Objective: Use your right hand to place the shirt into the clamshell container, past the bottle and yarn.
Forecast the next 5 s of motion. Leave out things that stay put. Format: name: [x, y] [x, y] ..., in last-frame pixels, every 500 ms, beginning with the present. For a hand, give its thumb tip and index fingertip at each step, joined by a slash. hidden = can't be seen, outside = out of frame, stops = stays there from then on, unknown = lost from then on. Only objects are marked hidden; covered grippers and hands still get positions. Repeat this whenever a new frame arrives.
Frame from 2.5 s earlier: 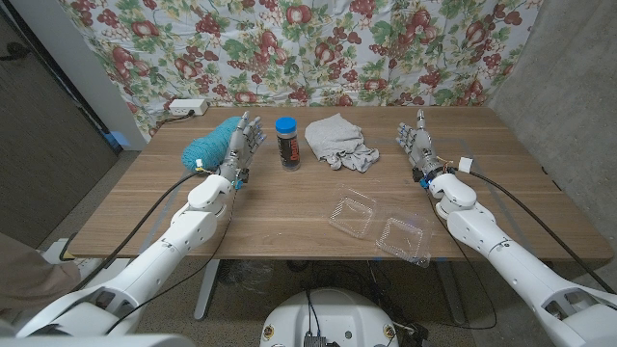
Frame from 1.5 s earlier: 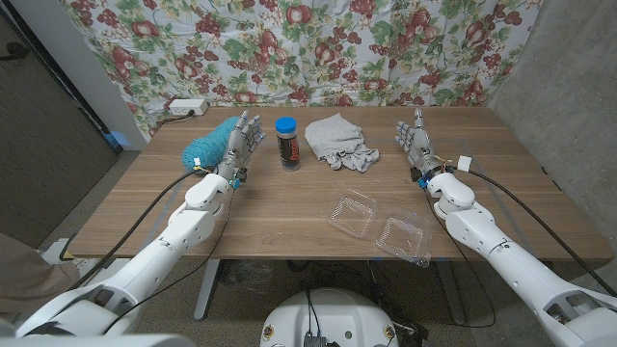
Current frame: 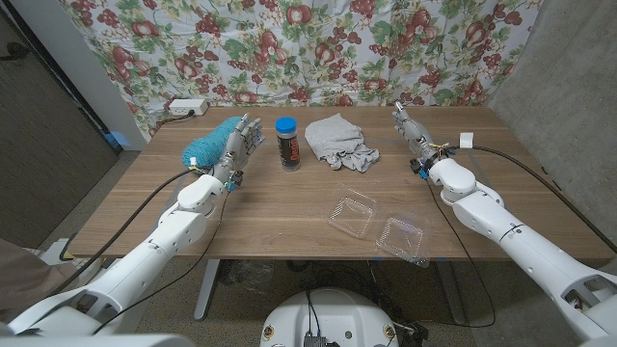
right robot hand: [397, 103]/[393, 114] [390, 104]/[391, 111] [383, 104]/[389, 108] [377, 105]/[388, 105] [372, 107]/[388, 104] [367, 110]/[386, 102] [361, 113]/[378, 100] [354, 118]/[373, 101] [349, 120]/[368, 102] [346, 122]/[363, 102] [343, 125]/[357, 103]

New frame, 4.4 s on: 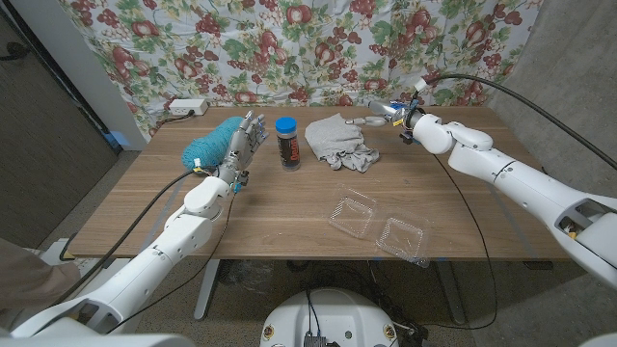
right robot hand: [346, 121]/[364, 102] [344, 125]/[358, 103] [341, 128]/[352, 104] [339, 130]/[349, 105] [336, 132]/[345, 106] [332, 134]/[339, 107] [328, 135]/[334, 108] [325, 136]/[330, 110] stops

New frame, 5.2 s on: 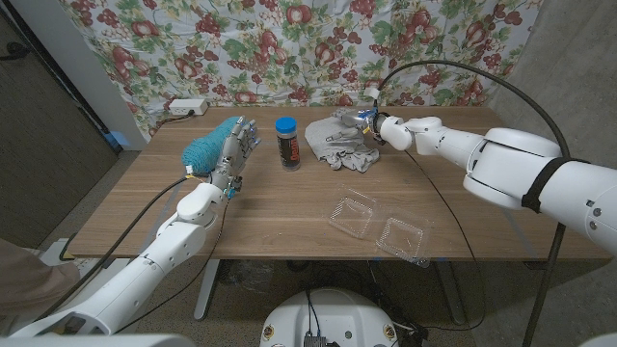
right robot hand: [326, 139]/[332, 114] [327, 140]/[333, 115] [328, 141]/[334, 117] [327, 142]/[333, 118] [327, 143]/[333, 119] [326, 145]/[333, 121] [327, 145]/[334, 122] [328, 146]/[335, 124] stops

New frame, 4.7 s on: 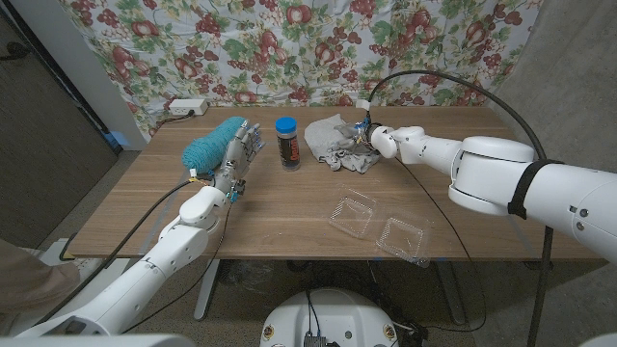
robot's right hand: [332, 139] [332, 140] [334, 140] [338, 142] stops

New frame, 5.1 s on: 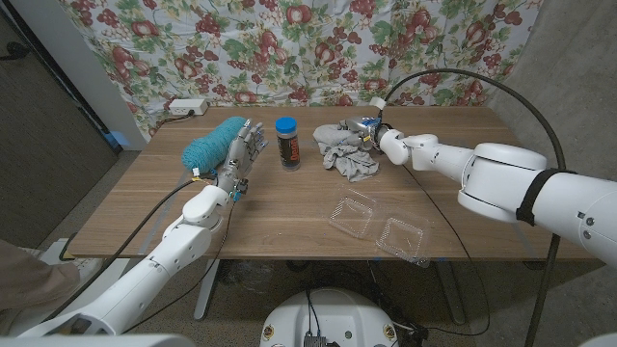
grey shirt: [345, 151] [345, 152] [345, 152] [347, 149] [350, 145] [352, 141] [355, 137] [360, 133] [363, 129] [365, 126] [367, 123]
right robot hand: [336, 143]/[338, 127] [336, 142]/[337, 126] [337, 140]/[338, 125] [340, 136]/[340, 120] [343, 131]/[343, 115] [346, 127]/[346, 110] [349, 123]/[349, 104] [352, 119]/[355, 99] [355, 114]/[358, 95] [357, 111]/[361, 91] [360, 109]/[364, 88]

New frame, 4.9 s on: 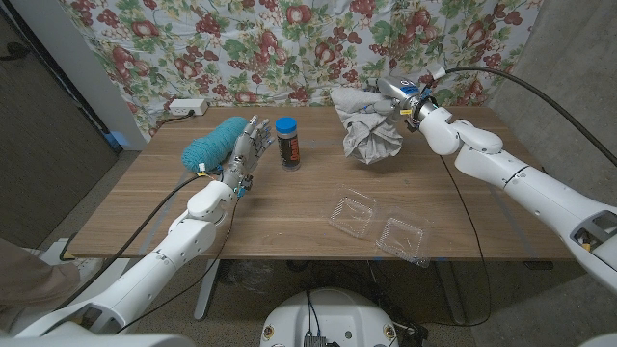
grey shirt: [367, 123] [368, 122] [370, 123] [374, 125] [378, 126] [382, 128] [385, 131] [387, 134] [388, 137] [388, 140] [390, 143]
right robot hand: [360, 109]/[363, 89] [361, 108]/[366, 87] [363, 108]/[368, 86] [368, 110]/[372, 86] [373, 112]/[377, 87] [377, 114]/[382, 88] [380, 116]/[386, 90] [382, 119]/[389, 92] [382, 122]/[390, 95] stops

